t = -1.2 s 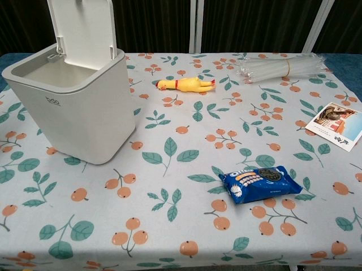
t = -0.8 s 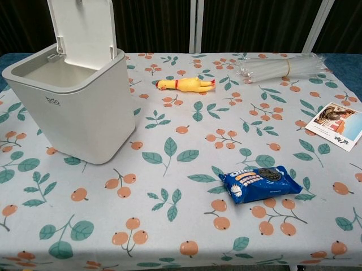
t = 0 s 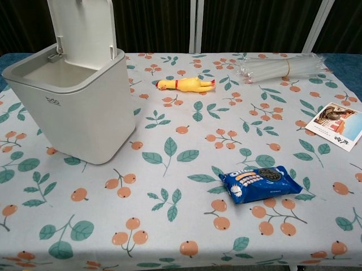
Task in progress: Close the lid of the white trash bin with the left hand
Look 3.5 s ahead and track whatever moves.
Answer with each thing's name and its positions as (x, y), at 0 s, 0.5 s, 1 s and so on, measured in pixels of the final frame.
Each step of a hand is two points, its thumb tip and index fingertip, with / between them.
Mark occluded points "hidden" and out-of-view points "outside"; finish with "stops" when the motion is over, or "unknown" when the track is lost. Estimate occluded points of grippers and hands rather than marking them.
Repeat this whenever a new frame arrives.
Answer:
white trash bin lid: (84, 30) (84, 30) (81, 30) (60, 40) (60, 57) (63, 64) stops
left robot hand: outside outside outside outside (71, 9)/(44, 58) (74, 19)/(47, 67) outside outside

